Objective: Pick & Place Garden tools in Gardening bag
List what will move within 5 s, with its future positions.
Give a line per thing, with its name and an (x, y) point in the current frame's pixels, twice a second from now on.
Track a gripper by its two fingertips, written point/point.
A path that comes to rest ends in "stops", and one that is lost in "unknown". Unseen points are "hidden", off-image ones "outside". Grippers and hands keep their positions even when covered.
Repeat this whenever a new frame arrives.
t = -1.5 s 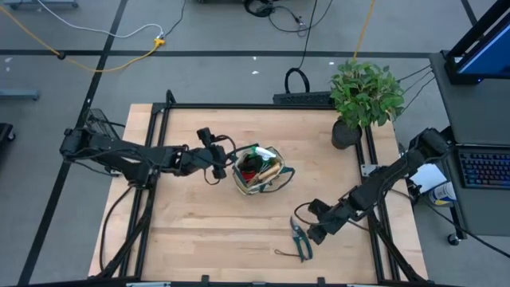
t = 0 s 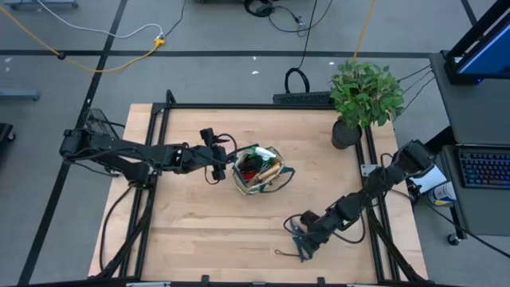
green-handled pruning shears: (301, 240) (292, 236) (283, 231) (281, 227) (280, 226) (280, 226) (279, 226) (284, 211) (276, 187) (264, 160) (260, 163)
robot's right gripper: (305, 249)/(309, 245) (306, 246)/(306, 244) (292, 229)/(293, 227) (287, 215)/(287, 215) (289, 227)/(289, 220) (290, 227)/(290, 220) (291, 218)/(291, 215) (289, 210)/(289, 208) (285, 183)/(285, 181) (280, 150)/(280, 147) (265, 158)/(265, 155)

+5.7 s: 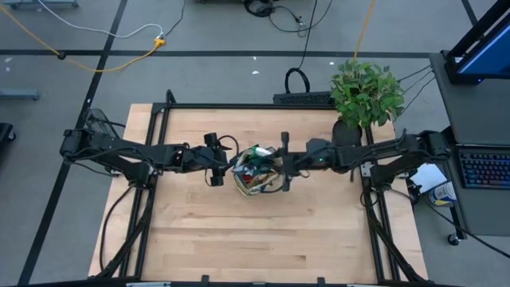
robot's left gripper: (232, 149)/(234, 164) (232, 150)/(234, 164) (233, 150)/(234, 164) (233, 149)/(235, 164) (233, 149)/(235, 164) (233, 149)/(235, 164) (233, 150)/(235, 164) (235, 149)/(237, 163) (242, 148)/(244, 164) (256, 160)/(257, 175) (259, 159)/(261, 174)
robot's right gripper: (259, 161)/(259, 158) (268, 162)/(268, 159) (269, 159)/(268, 157) (261, 161)/(261, 159) (268, 159)/(268, 157) (266, 170)/(264, 166) stops

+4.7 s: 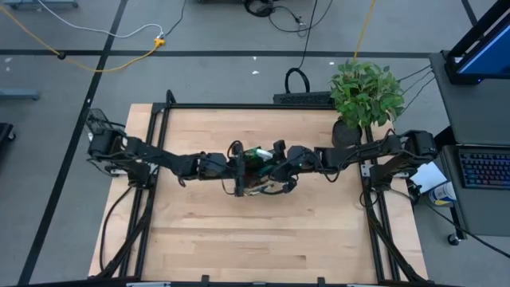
robot's left gripper: (260, 162)/(261, 176) (259, 157)/(260, 172) (257, 148)/(260, 163) (257, 149)/(259, 164) (256, 147)/(258, 162) (242, 139)/(247, 153) (229, 144)/(233, 158) (217, 138)/(222, 152) (193, 136)/(198, 150) (184, 141)/(187, 156) (184, 143)/(186, 158)
robot's right gripper: (264, 172)/(263, 164) (265, 170)/(263, 161) (266, 163)/(266, 155) (273, 168)/(272, 163) (271, 163)/(271, 160) (272, 166)/(272, 164) (276, 190)/(275, 187) (282, 182)/(282, 181) (304, 158)/(304, 158) (312, 152)/(312, 152) (313, 154)/(313, 154)

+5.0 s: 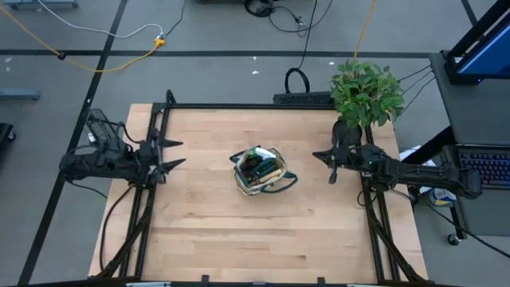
robot's left gripper: (184, 143)/(186, 158) (197, 153)/(199, 168) stops

